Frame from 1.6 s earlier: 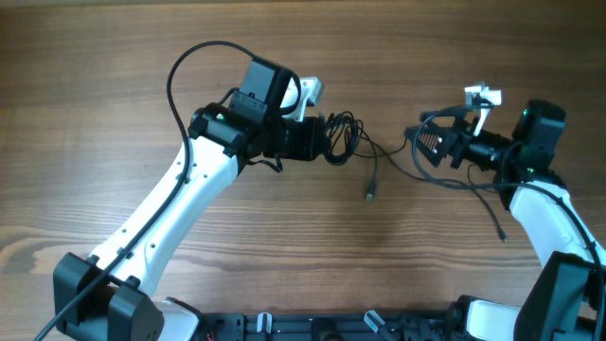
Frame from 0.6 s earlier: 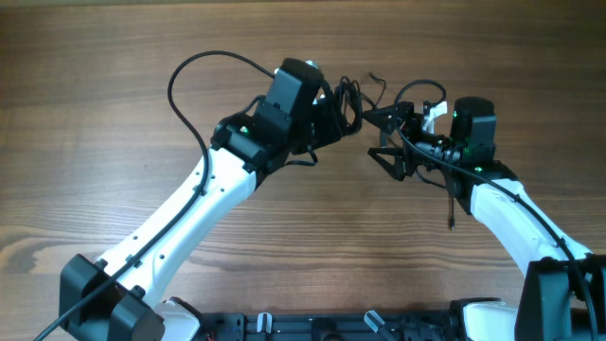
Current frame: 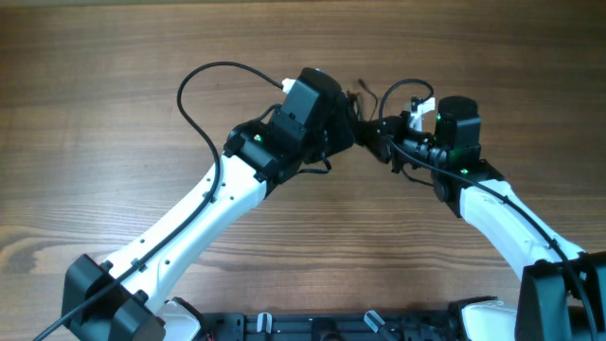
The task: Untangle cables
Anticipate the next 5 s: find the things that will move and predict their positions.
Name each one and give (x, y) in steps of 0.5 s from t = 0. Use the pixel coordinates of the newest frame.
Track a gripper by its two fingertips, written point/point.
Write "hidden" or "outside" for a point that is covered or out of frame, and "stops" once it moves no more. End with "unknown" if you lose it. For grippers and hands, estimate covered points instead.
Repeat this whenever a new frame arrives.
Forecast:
thick black USB cable: (360, 121) (347, 147) (342, 161) (344, 160) (329, 153) (328, 149) (325, 147) (321, 147) (321, 144) (325, 146) (329, 148)
thin black cable: (371, 118) (353, 136) (344, 146) (344, 148) (335, 143) (331, 141) (334, 138) (344, 136) stops
robot's left gripper: (351, 127)/(352, 127) (290, 121)/(313, 121) (318, 158)/(340, 168) (326, 159)/(326, 159) (302, 143)/(302, 143) (314, 145)/(314, 145) (315, 145)/(315, 145) (305, 146)/(306, 146) (307, 145)/(307, 145) (319, 150)/(319, 150) (317, 150)/(318, 150)
robot's right gripper: (355, 129)/(355, 130) (351, 148)/(352, 147) (347, 152)/(348, 152) (357, 149)/(357, 149) (390, 139)/(392, 140) (348, 155)/(359, 151) (347, 150)/(348, 150) (405, 137)/(415, 142) (342, 158)/(363, 152) (350, 139)/(378, 134) (330, 152)/(348, 140)

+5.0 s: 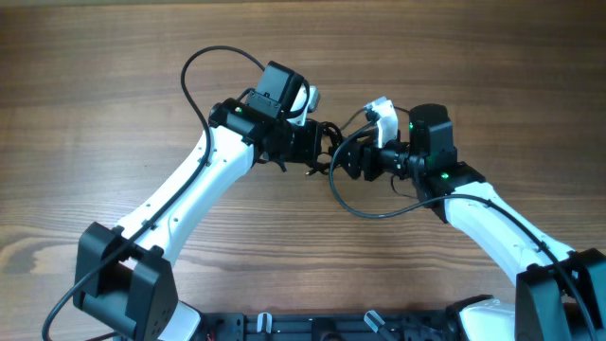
thick black USB cable: (329, 148) (330, 146) (332, 145) (333, 144) (329, 144) (327, 147) (327, 154) (321, 154) (305, 147) (330, 161) (324, 163)
thin black cable: (341, 138) (340, 138) (340, 138) (339, 137) (340, 142) (341, 146) (341, 147) (329, 146) (305, 136) (329, 152) (327, 157)
robot's left gripper: (317, 150)/(318, 150) (321, 151)/(321, 151) (314, 155)/(314, 155) (301, 153)/(302, 153) (288, 144)/(288, 144) (307, 157)/(308, 157) (306, 159)/(306, 159) (306, 159)/(306, 159) (274, 138)/(274, 138) (310, 164)/(310, 164) (299, 171)/(299, 171)
robot's right gripper: (330, 151)/(349, 139) (335, 153)/(346, 145) (350, 145)/(351, 145) (389, 142)/(389, 142) (411, 130)/(428, 141) (354, 148)/(373, 133) (353, 140)/(369, 119) (342, 139)/(342, 139) (393, 123)/(414, 118) (344, 161)/(352, 137) (341, 155)/(346, 133)

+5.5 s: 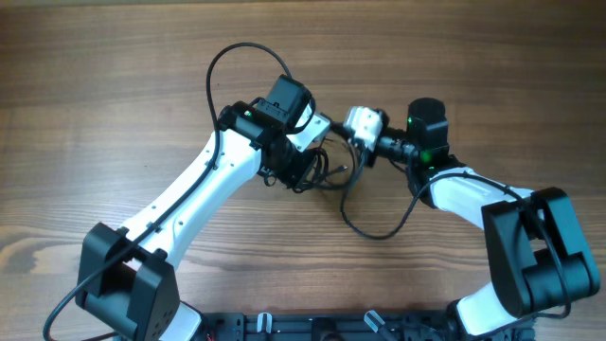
thick black USB cable: (320, 164) (333, 153) (342, 117) (353, 121) (356, 128) (361, 130) (367, 121) (367, 121) (363, 121) (360, 121) (356, 123)
thin black cable: (326, 159) (365, 128) (377, 123) (379, 128) (379, 131) (380, 132) (383, 130) (382, 130) (379, 132) (376, 133) (373, 135)
robot's left gripper: (299, 171)/(299, 171) (303, 154)/(303, 154) (323, 123)/(323, 123) (338, 128)/(338, 128) (343, 141)/(343, 141) (314, 150)/(345, 158) (326, 133)/(359, 132) (343, 125)/(356, 123) (326, 126)/(326, 126) (238, 81)/(240, 79) (257, 117)/(295, 90)
robot's right gripper: (332, 124)/(333, 124) (464, 101)/(471, 105) (422, 112)/(431, 117) (363, 137)/(368, 133) (358, 130)/(361, 125) (368, 125)/(368, 125) (372, 119)/(372, 119) (372, 119)/(372, 119) (363, 130)/(363, 130) (374, 123)/(374, 123) (375, 123)/(376, 123)

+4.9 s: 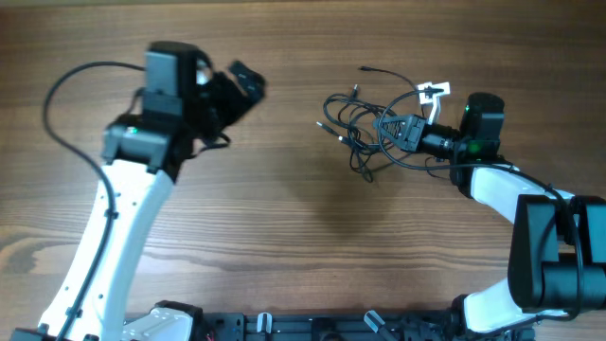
thick black USB cable: (357, 121) (354, 131) (351, 140) (369, 129) (393, 122) (405, 126) (398, 123) (388, 123) (388, 124) (388, 126) (383, 128)
thin black cable: (374, 134) (371, 136) (368, 137) (363, 129) (371, 130) (386, 138) (382, 134) (381, 129) (380, 130) (377, 131) (370, 131)
robot's left gripper: (231, 113)/(266, 82) (315, 137)/(343, 118) (326, 130)/(326, 130) (282, 96)/(282, 96) (226, 111)/(234, 77) (293, 157)/(315, 112) (352, 178)/(359, 128) (359, 176)/(368, 126) (353, 167)/(360, 117) (364, 162)/(371, 112) (339, 159)/(343, 111)
robot's right gripper: (375, 123)/(376, 123) (375, 124)/(375, 124) (358, 137)/(358, 137) (382, 132)/(382, 132) (444, 135)/(445, 135) (421, 119)/(421, 119) (415, 118)/(415, 118) (392, 122)/(392, 122) (387, 124)/(387, 124) (390, 122)/(390, 123) (382, 127)/(382, 127)

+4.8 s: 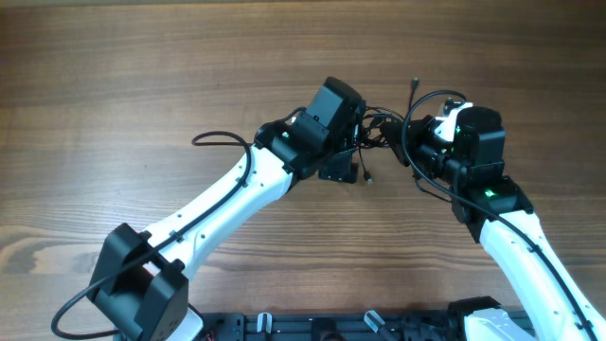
thick black USB cable: (388, 127) (378, 129) (368, 131) (342, 140) (327, 161) (327, 161) (327, 163) (321, 160) (313, 158) (314, 161) (316, 164)
thin black cable: (375, 132) (364, 130) (352, 129) (329, 141) (341, 161) (343, 166) (343, 168) (335, 169) (327, 171) (328, 175) (329, 179)
robot's left gripper: (356, 161)/(362, 112) (335, 140)/(336, 127) (289, 137)/(289, 137) (219, 136)/(219, 136) (201, 167)/(214, 123) (335, 176)/(350, 130) (367, 165)/(367, 165) (253, 169)/(253, 162) (288, 137)/(314, 117) (315, 139)/(335, 133) (343, 147)/(351, 148)
robot's right gripper: (383, 126)/(383, 126) (379, 128)/(379, 128) (400, 131)/(400, 131) (422, 147)/(422, 148) (425, 147)/(425, 147) (421, 149)/(422, 149) (421, 156)/(422, 157) (417, 145)/(418, 145) (363, 139)/(363, 139) (350, 151)/(350, 151) (353, 152)/(353, 152)

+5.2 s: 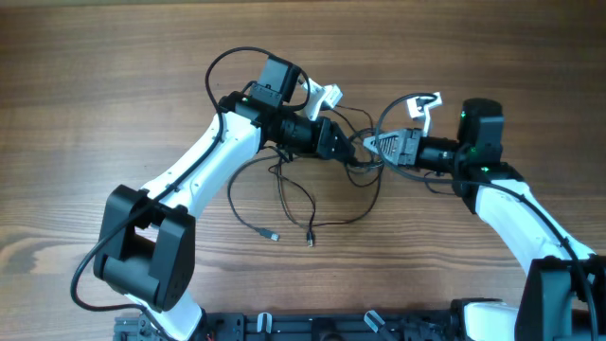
thick black USB cable: (316, 166) (312, 163) (309, 161) (301, 136) (301, 150) (301, 155) stops
thin black cable: (329, 180) (329, 178) (329, 177) (320, 166) (319, 167) (320, 169) (320, 169) (320, 166) (323, 164) (334, 162) (344, 167)
robot's left gripper: (343, 150)/(353, 151) (349, 147)/(350, 147) (324, 140)/(325, 140) (319, 84)/(320, 84) (257, 104)/(300, 97) (185, 119)/(229, 91) (158, 124)/(198, 91) (172, 127)/(213, 95) (217, 138)/(258, 111) (258, 141)/(298, 123) (268, 150)/(277, 146)
robot's right gripper: (366, 142)/(366, 142) (366, 143)/(367, 144) (367, 137)/(377, 147) (377, 153)/(391, 163) (373, 152)/(401, 168) (353, 119)/(378, 120) (299, 146)/(324, 132) (307, 147)/(307, 147) (357, 68)/(357, 68) (433, 78)/(433, 78) (534, 71)/(534, 72)

